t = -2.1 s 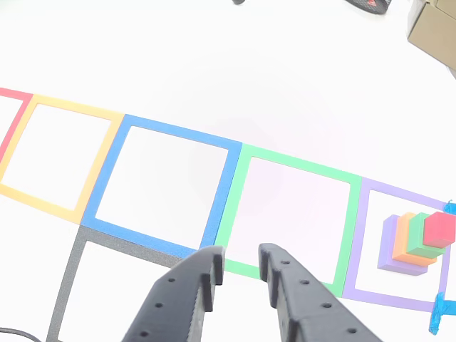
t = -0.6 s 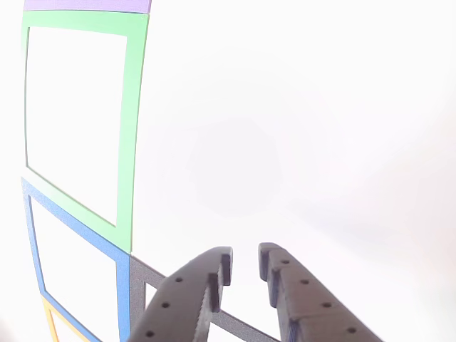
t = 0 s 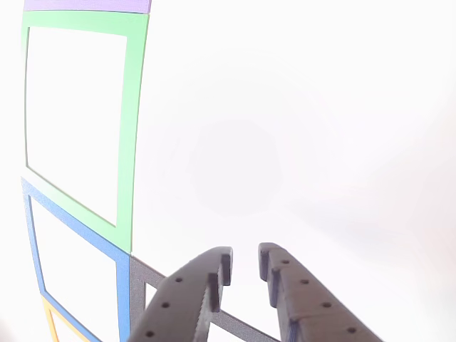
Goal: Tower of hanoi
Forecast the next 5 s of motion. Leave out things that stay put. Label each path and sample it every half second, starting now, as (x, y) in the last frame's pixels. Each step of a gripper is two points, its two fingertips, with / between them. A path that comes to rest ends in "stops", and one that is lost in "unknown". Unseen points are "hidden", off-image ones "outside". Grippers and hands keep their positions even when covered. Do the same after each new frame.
small red cube: hidden hidden hidden hidden hidden hidden hidden hidden (346, 49) (301, 275) (227, 263)
green block: hidden hidden hidden hidden hidden hidden hidden hidden (357, 71) hidden (226, 285)
black two-finger gripper: (229, 248)/(263, 245) (229, 248)/(263, 245) (229, 248)/(263, 245) (229, 248)/(263, 245) (229, 248)/(263, 245) (229, 248)/(263, 245) (229, 248)/(263, 245) (229, 248)/(263, 245) (229, 248)/(263, 245) (228, 248)/(263, 245) (197, 247)/(263, 245)

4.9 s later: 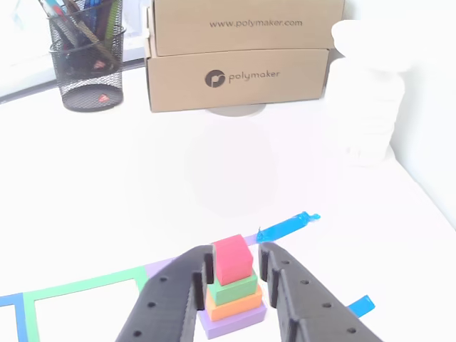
small red cube: (232, 259) (194, 283) (186, 268) (197, 244) (171, 276) (179, 275) (186, 273) (195, 267) (204, 261) (219, 259) (224, 259)
green block: (232, 282) (194, 306) (187, 295) (197, 278) (173, 311) (180, 312) (187, 312) (196, 306) (205, 300) (217, 301) (233, 318)
black two-finger gripper: (210, 247)/(263, 245) (112, 249)/(263, 245) (73, 253)/(263, 245) (72, 253)/(263, 245) (69, 254)/(263, 245) (72, 253)/(263, 245) (81, 252)/(263, 245) (107, 249)/(263, 245) (134, 247)/(263, 245) (169, 246)/(264, 245) (182, 246)/(265, 245)

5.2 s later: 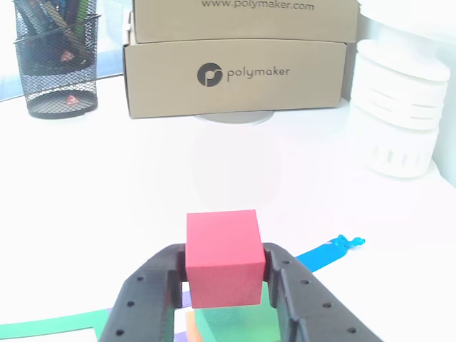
small red cube: (224, 259) (224, 259) (224, 259) (224, 259) (224, 259) (224, 259) (224, 259) (224, 259) (224, 259) (222, 267) (205, 314)
green block: (239, 326) (279, 311) (329, 266) (368, 245) (412, 246) (447, 217) (455, 184) hidden hidden hidden (450, 244)
black two-finger gripper: (182, 246)/(265, 245) (182, 246)/(265, 245) (182, 246)/(265, 245) (182, 246)/(265, 245) (182, 246)/(265, 245) (182, 246)/(265, 245) (182, 246)/(265, 245) (182, 246)/(265, 245) (182, 246)/(265, 245) (156, 246)/(263, 245) (146, 246)/(263, 245)

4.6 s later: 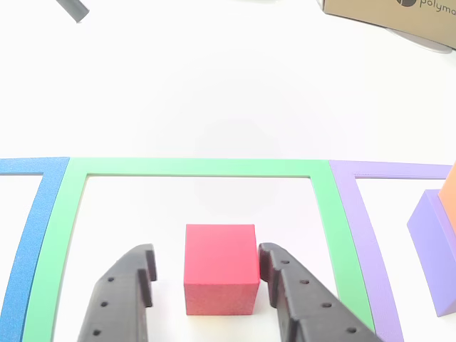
small red cube: (221, 269) (201, 325) (143, 314) (138, 236) (81, 278) (24, 321) hidden hidden hidden hidden hidden
green block: hidden (450, 244) (367, 244) (262, 190) (199, 213) (136, 236) (119, 284) (147, 310) (163, 279) (174, 266) (189, 267)
black two-finger gripper: (150, 246)/(263, 245) (145, 246)/(263, 245) (218, 247)/(263, 245) (218, 247)/(263, 245) (162, 249)/(263, 245) (105, 251)/(263, 245) (63, 254)/(263, 245) (60, 256)/(263, 245) (60, 255)/(263, 245) (61, 255)/(263, 245) (74, 253)/(264, 245)

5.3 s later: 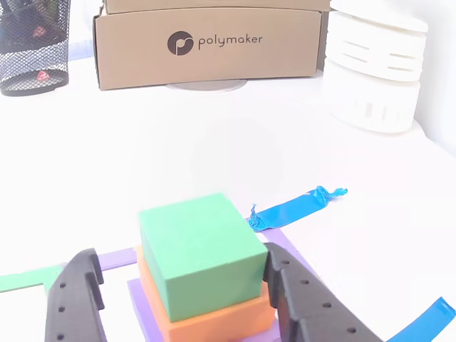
small red cube: hidden hidden hidden hidden (190, 281) (289, 271) (326, 282) (385, 299) (433, 307) (451, 321) hidden
green block: (202, 256) (207, 258) (212, 260) stops
black two-finger gripper: (92, 250)/(265, 245) (123, 248)/(265, 245) (153, 246)/(266, 245) stops

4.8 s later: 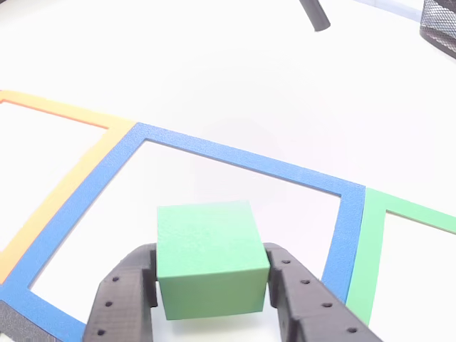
small red cube: hidden hidden hidden hidden (315, 274) (258, 211) (191, 148) (144, 175) (121, 250) (136, 278) (157, 288)
green block: (212, 260) (212, 260) (199, 266) (182, 311) (129, 293) (89, 218) (52, 181) hidden hidden hidden hidden
black two-finger gripper: (153, 246)/(266, 245) (153, 246)/(266, 245) (130, 247)/(264, 245) (126, 247)/(263, 245) (183, 247)/(263, 245) (218, 247)/(263, 245) (192, 246)/(263, 245) (112, 252)/(263, 245) (56, 256)/(263, 245) (54, 256)/(263, 245) (50, 257)/(263, 245)

